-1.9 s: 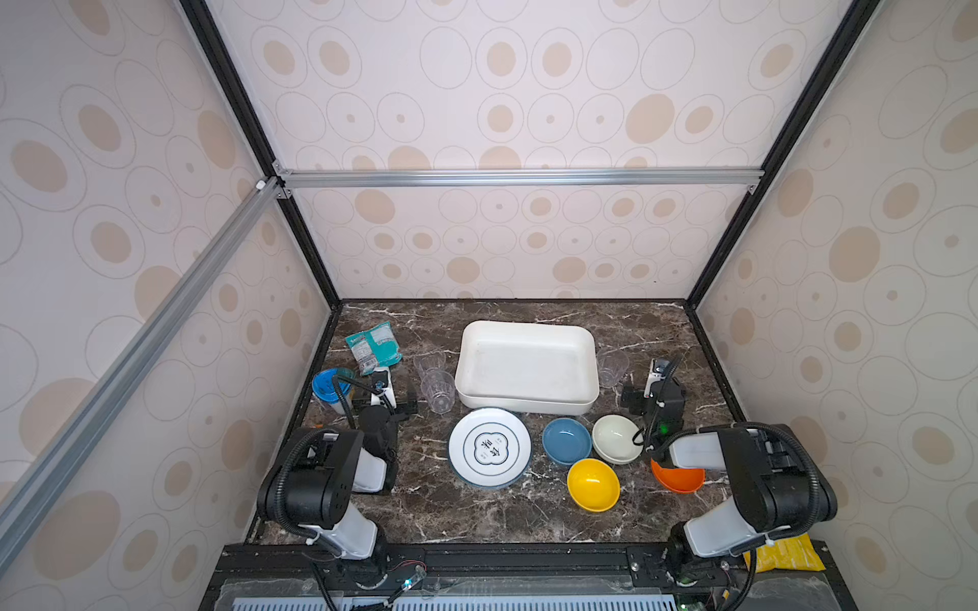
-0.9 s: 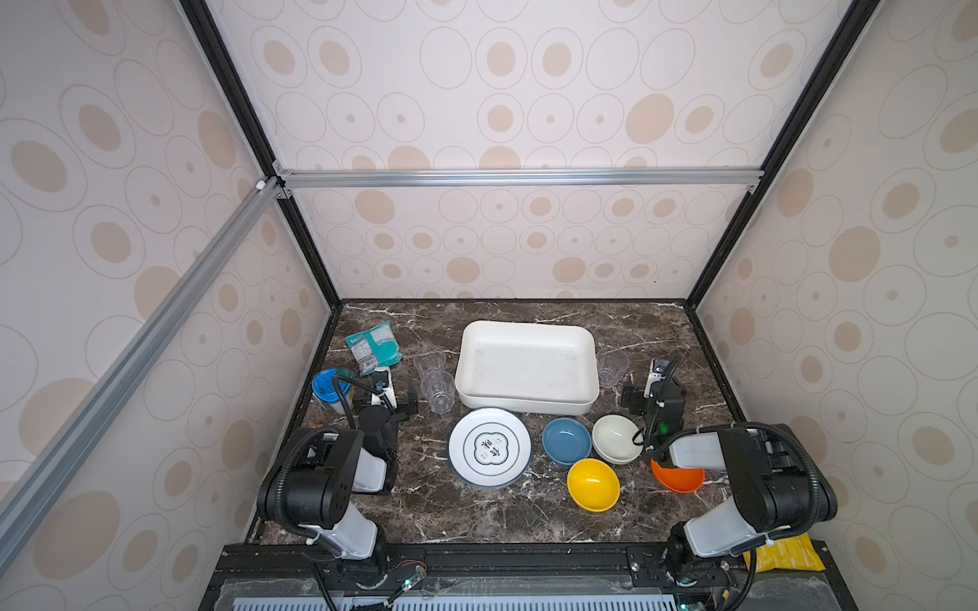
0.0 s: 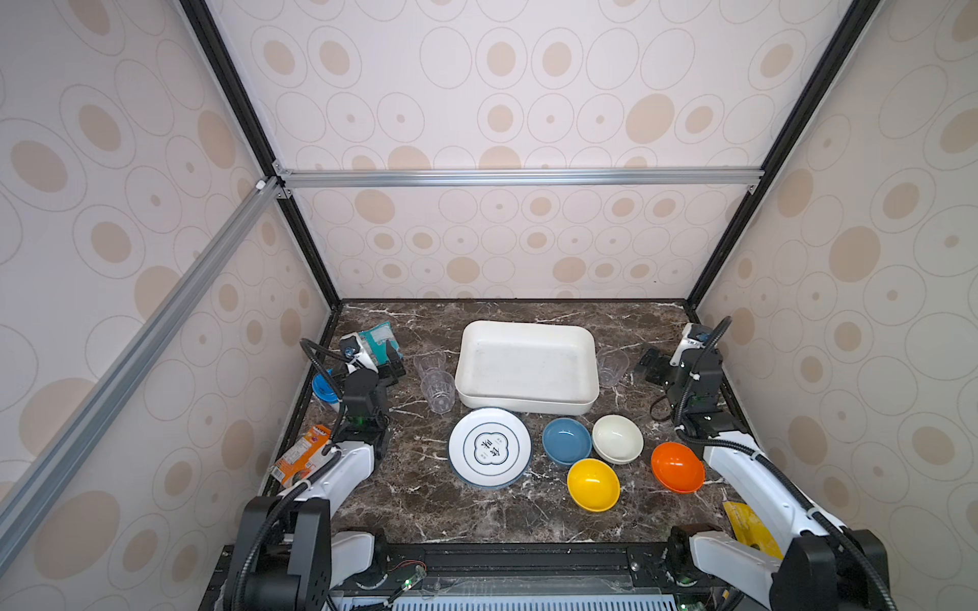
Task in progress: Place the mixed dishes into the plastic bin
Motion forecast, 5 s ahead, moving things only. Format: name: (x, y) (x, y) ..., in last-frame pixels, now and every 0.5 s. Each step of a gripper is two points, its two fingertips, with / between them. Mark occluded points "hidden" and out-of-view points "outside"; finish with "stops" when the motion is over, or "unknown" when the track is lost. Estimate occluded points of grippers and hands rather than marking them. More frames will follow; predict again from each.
robot's left gripper: (347, 357)/(387, 343) (383, 372)/(409, 361) (425, 399)/(442, 393) (443, 430)/(457, 425) (443, 439)/(457, 433) stops
robot's right gripper: (644, 344)/(681, 356) (590, 353)/(607, 358) (541, 404)/(555, 404) (525, 427)/(537, 424) (522, 436)/(533, 433) (523, 438)/(534, 434) (522, 440)/(532, 437) (521, 440)/(530, 438) stops

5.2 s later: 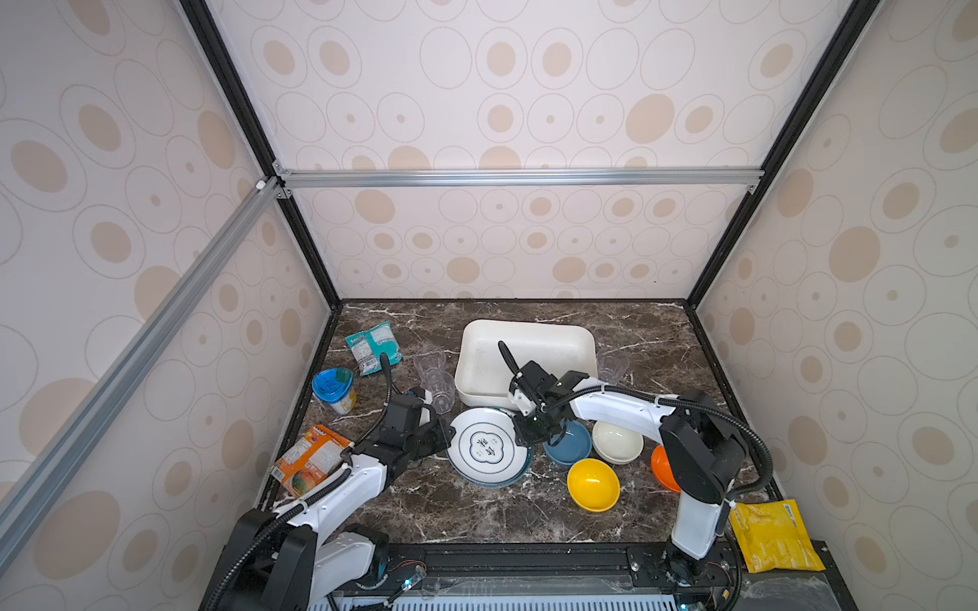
white plate with black outline pattern: (487, 445) (487, 444) (487, 441) (491, 428) (496, 398) (501, 374) (503, 359) (507, 353) (513, 354) (511, 359) (506, 362)
robot's left gripper: (452, 433)/(454, 432) (453, 432)/(455, 432) (453, 429)/(455, 428) (455, 413)/(457, 412) (459, 390)/(461, 389) (465, 369)/(466, 368) (469, 357)/(471, 356) (466, 350)/(473, 343) (461, 339)/(470, 330) stops
robot's right gripper: (517, 444)/(524, 441) (512, 444)/(520, 441) (515, 431)/(525, 428) (532, 407)/(544, 405) (541, 377)/(553, 380) (533, 368)/(541, 372) (533, 353)/(534, 353) (535, 348)/(536, 348) (540, 352)/(541, 352) (537, 355)/(538, 356) (531, 358)/(532, 359)

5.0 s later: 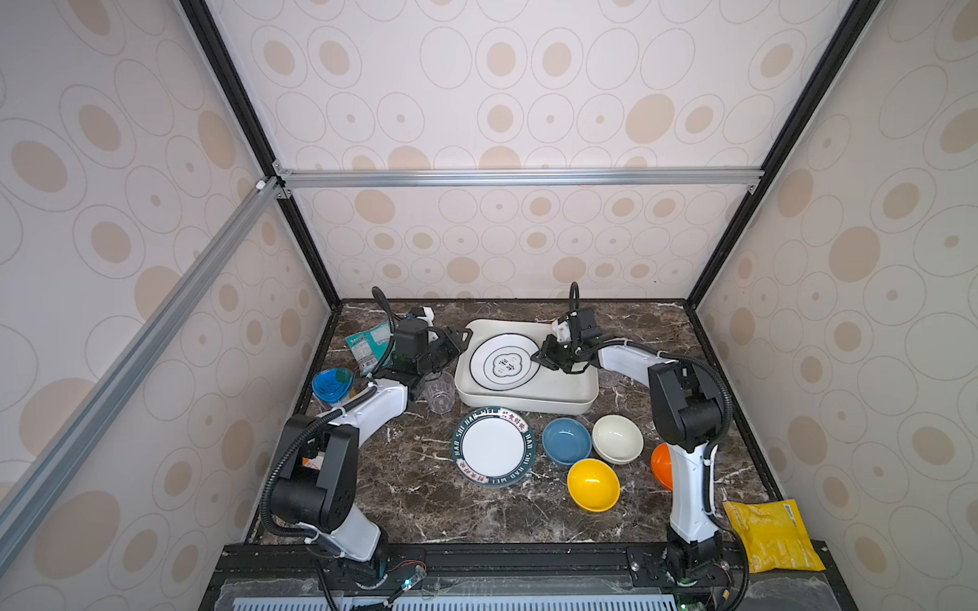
robot's left gripper: (462, 340)/(471, 332) (462, 340)/(471, 332) (462, 340)/(471, 332) (462, 341)/(471, 333) (457, 338)/(466, 330) (450, 364)/(460, 359) (448, 418)/(460, 413) (445, 438)/(460, 431) stops
robot's right gripper: (531, 358)/(532, 359) (528, 358)/(529, 359) (524, 358)/(529, 361) (526, 363)/(534, 368) (538, 360)/(548, 365) (538, 379)/(547, 380) (534, 416)/(544, 415) (528, 426)/(541, 423) (520, 433)/(533, 429) stops

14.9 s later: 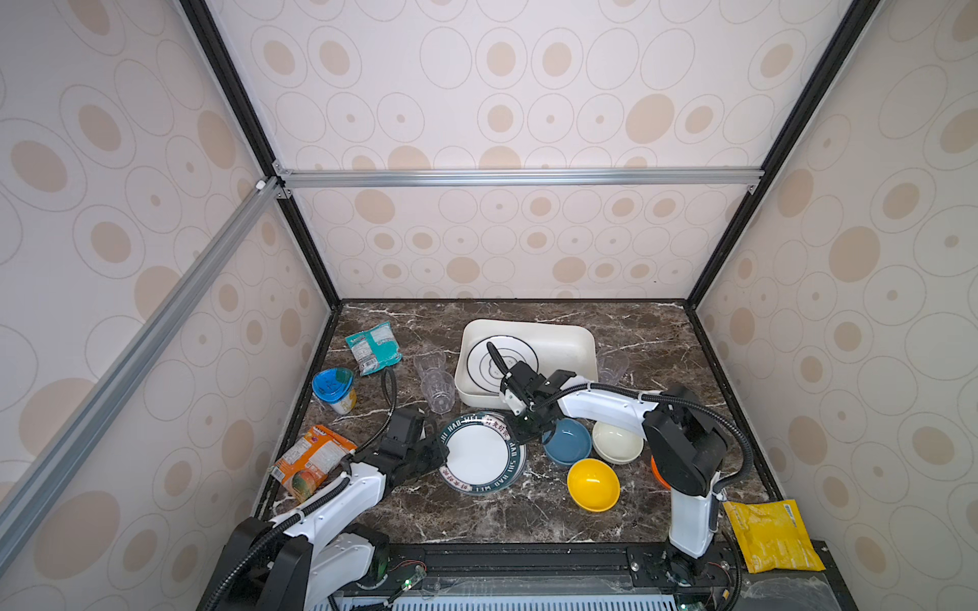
white plate with green lettered rim: (478, 452) (478, 449) (477, 448) (481, 438) (486, 428) (494, 408) (497, 394) (502, 383) (512, 372) (511, 363) (507, 360)
robot's left gripper: (441, 454)/(448, 451) (444, 447)/(447, 445) (445, 442)/(447, 441) (447, 435)/(449, 434) (452, 422)/(454, 421) (458, 402)/(460, 401) (462, 394)/(463, 393) (463, 387)/(469, 381) (463, 380)/(471, 372) stops
robot's right gripper: (512, 441)/(517, 439) (513, 441)/(518, 439) (515, 431)/(525, 428) (519, 421)/(530, 418) (525, 401)/(538, 401) (526, 394)/(537, 396) (527, 382)/(529, 383) (531, 371)/(533, 372) (545, 363)/(546, 364) (541, 354)/(543, 355) (534, 355)/(535, 355)

